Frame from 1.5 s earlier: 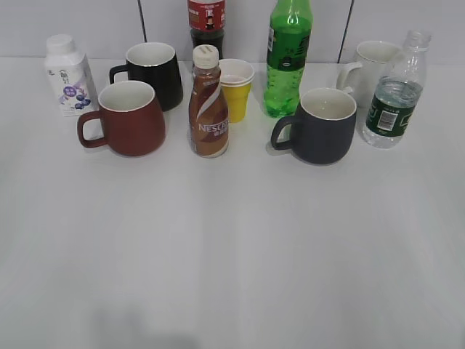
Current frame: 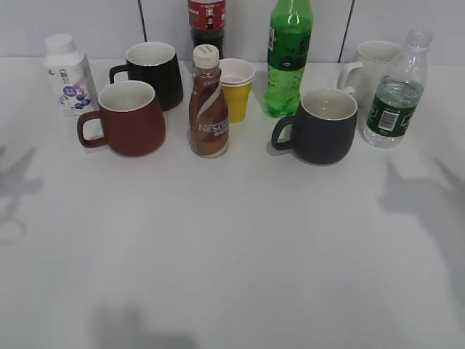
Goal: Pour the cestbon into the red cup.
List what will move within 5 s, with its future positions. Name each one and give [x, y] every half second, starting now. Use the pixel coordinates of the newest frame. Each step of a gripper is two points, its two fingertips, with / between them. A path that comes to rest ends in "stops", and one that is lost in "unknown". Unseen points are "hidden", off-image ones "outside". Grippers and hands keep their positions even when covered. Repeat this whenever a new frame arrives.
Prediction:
red mug: [127, 119] [127, 119] [127, 119] [127, 119] [127, 119] [128, 119] [130, 118] [134, 113] [137, 108] [140, 108] [142, 108]
robot's left gripper: outside [35, 110]/[61, 111] [55, 128]/[83, 130] [65, 132]/[92, 135] [66, 123]/[93, 126] [72, 133]/[93, 135] [78, 125]/[97, 127] [84, 107]/[103, 109] [100, 100]/[109, 101] [102, 110]/[110, 112] [104, 125]/[115, 128]
robot's right gripper: outside outside outside [463, 32]/outside [458, 38]/outside [456, 38]/outside [456, 38]/outside [455, 40]/outside [446, 55]/outside [442, 55]/outside [442, 55]/outside

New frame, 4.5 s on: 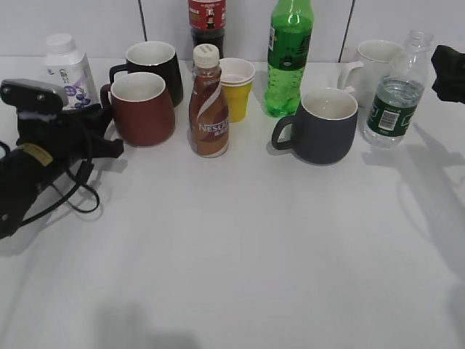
red mug: [140, 108] [142, 108] [145, 108] [155, 108] [163, 108] stops
robot's left gripper: [102, 112]/[110, 113] [101, 124]/[112, 127] [94, 100]/[108, 103] [120, 109]/[134, 114] [115, 122]/[130, 127] [102, 112]/[121, 117] [107, 107]/[127, 112] [111, 103]/[130, 108] [114, 108]/[132, 113] [118, 104]/[135, 109] [131, 103]/[135, 104]

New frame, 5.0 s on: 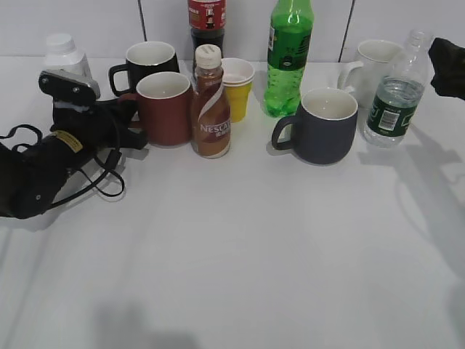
red mug: [162, 108] [155, 116] [149, 116] [147, 110] [147, 110] [150, 108] [161, 129] [184, 144] [211, 158] [235, 170] [246, 170]
clear water bottle with green label: [396, 96] [396, 96] [396, 96] [397, 92] [398, 88] [404, 91] [412, 69] [389, 56] [357, 46] [330, 43] [329, 68]
robot's left gripper: [132, 104]/[135, 105] [125, 109]/[127, 110] [115, 101]/[117, 101] [115, 95]/[117, 96] [115, 95]/[117, 96] [117, 93]/[120, 94] [125, 93]/[128, 94] [183, 124]/[185, 126] [192, 128]/[194, 130] [222, 120]/[224, 122] [227, 122]/[228, 124]
robot's right gripper: [439, 48]/outside [425, 55]/outside [388, 109]/[432, 105] [370, 111]/[409, 108] [368, 91]/[402, 87] [376, 98]/[405, 95] [376, 84]/[408, 69] [332, 65]/[359, 36] [312, 34]/[337, 1] [301, 81]/[313, 43] [301, 95]/[306, 55]

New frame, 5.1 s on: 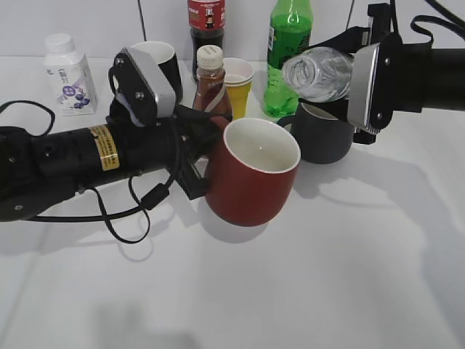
red mug: [248, 170] [262, 172] [265, 172] [265, 174] [267, 179] [267, 181] [267, 182] [266, 182] [265, 176] [258, 148] [217, 104]
clear water bottle with green label: [328, 74] [326, 80] [324, 83] [324, 83] [325, 77] [325, 74] [323, 71] [322, 68] [322, 64] [323, 49] [331, 31]
robot's left gripper: [229, 123]/[231, 126] [243, 128]/[245, 130] [246, 126]/[248, 128] [247, 126]/[249, 129] [249, 130]/[251, 132] [250, 132]/[252, 134] [250, 132]/[251, 134] [249, 132]/[251, 135] [247, 129]/[248, 131] [242, 109]/[244, 111] [195, 57]/[197, 58]
robot's right gripper: [301, 95]/[305, 55] [301, 95]/[300, 56] [302, 93]/[299, 55] [303, 90]/[299, 53] [306, 81]/[301, 44] [305, 75]/[301, 39] [304, 67]/[300, 31] [304, 62]/[300, 25] [303, 61]/[301, 23] [296, 69]/[302, 26] [289, 43]/[308, 3]

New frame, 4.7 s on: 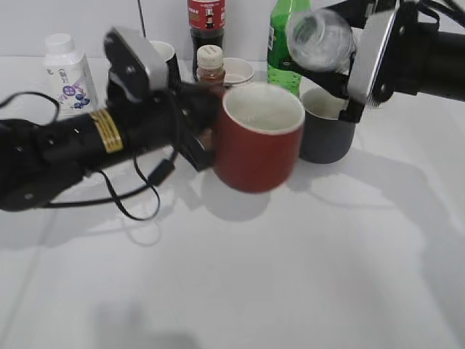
red mug: [254, 136] [196, 86] [141, 72] [113, 88] [106, 105] [119, 118] [123, 122] [123, 127] stops
clear water bottle with green label: [324, 42] [334, 24] [339, 19] [382, 35] [440, 57] [433, 68] [432, 66] [430, 66] [425, 74] [408, 104] [413, 106]
robot's left gripper: [231, 93]/[233, 95] [172, 42]/[174, 44] [104, 42]/[106, 44] [55, 53]/[58, 54] [68, 101]/[71, 101] [86, 104]/[88, 105] [89, 110]/[92, 110] [80, 120]/[92, 123] [70, 131]/[89, 135] [37, 113]/[59, 116] [18, 74]/[41, 77]
robot's right gripper: [290, 64]/[301, 20] [294, 30]/outside [294, 22]/[317, 9] [348, 48]/[378, 36] [413, 58]/[447, 57] [393, 87]/[425, 86] [395, 73]/[427, 72] [393, 73]/[425, 72] [389, 80]/[420, 78] [376, 112]/[405, 109] [379, 113]/[414, 111]

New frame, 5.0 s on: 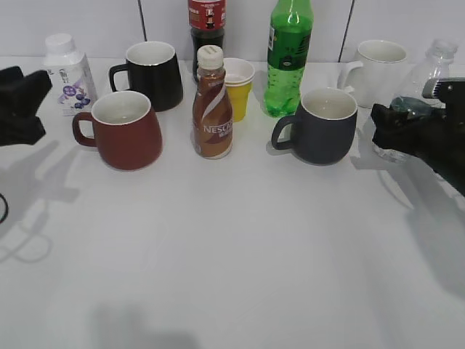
robot's left gripper: [18, 74]/[41, 77] outside/[18, 64] outside outside outside stops
robot's right gripper: [379, 113]/[414, 111] [385, 137]/[426, 137] [397, 160]/[440, 159] [440, 169]/outside outside outside stops

